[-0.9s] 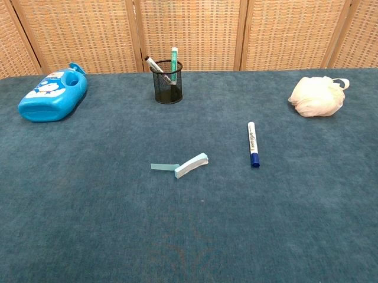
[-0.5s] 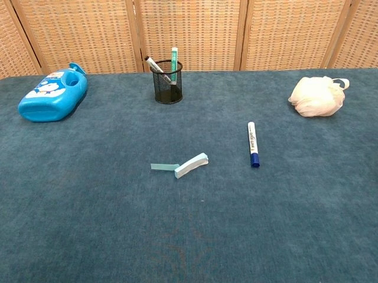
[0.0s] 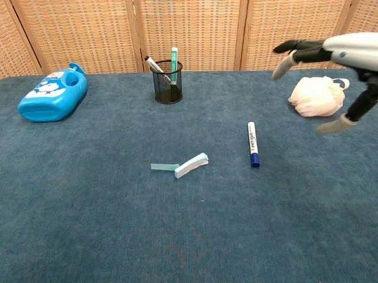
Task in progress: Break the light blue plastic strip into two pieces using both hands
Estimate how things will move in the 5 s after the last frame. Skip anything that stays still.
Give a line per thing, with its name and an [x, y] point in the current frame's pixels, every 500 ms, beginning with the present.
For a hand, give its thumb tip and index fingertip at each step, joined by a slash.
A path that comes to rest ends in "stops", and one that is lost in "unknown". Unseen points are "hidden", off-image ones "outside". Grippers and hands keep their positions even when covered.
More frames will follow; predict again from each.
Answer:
light blue sticky note pad: [191, 166] [191, 166] [191, 166] [191, 166] [192, 166] [189, 161] [182, 126] [176, 110] [170, 105] stops
thin light blue strip: [165, 167] [165, 167] [165, 167] [165, 167] [165, 169] [163, 167] [153, 129] [144, 111] [138, 104] stops
left robot hand: outside outside outside outside outside outside outside [71, 87]/[88, 54] [110, 105]/[122, 79] [128, 109]/[134, 90] [139, 108]/[138, 97]
right robot hand: [317, 131]/[274, 78] [244, 144]/[222, 115] [211, 154]/[200, 142] [204, 161]/[197, 154] [201, 161]/[196, 156] [198, 156]/[194, 152] [193, 121]/[188, 117] [188, 107]/[183, 102] [182, 103]/[179, 98] stops

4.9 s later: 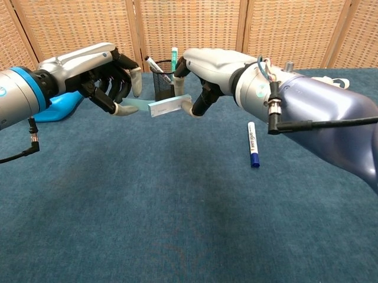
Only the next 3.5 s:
light blue sticky note pad: [170, 106] [170, 107] [172, 108] [176, 108] [181, 108] [189, 128] [187, 152] [186, 153]
thin light blue strip: [138, 104] [142, 104] [146, 104] [145, 104] [126, 103] [78, 112] [66, 129] [66, 129]
left robot hand: [138, 108]/[137, 96] [143, 108]/[141, 99] [147, 106]/[144, 102] [145, 105]/[141, 101] [120, 104]/[117, 100] [61, 104]/[65, 78] [33, 107]/[48, 48] outside
right robot hand: [182, 103]/[179, 98] [183, 104]/[179, 99] [184, 105]/[180, 100] [187, 105]/[184, 100] [193, 105]/[190, 100] [205, 118]/[197, 93] [231, 117]/[213, 55] [259, 93]/[239, 24]

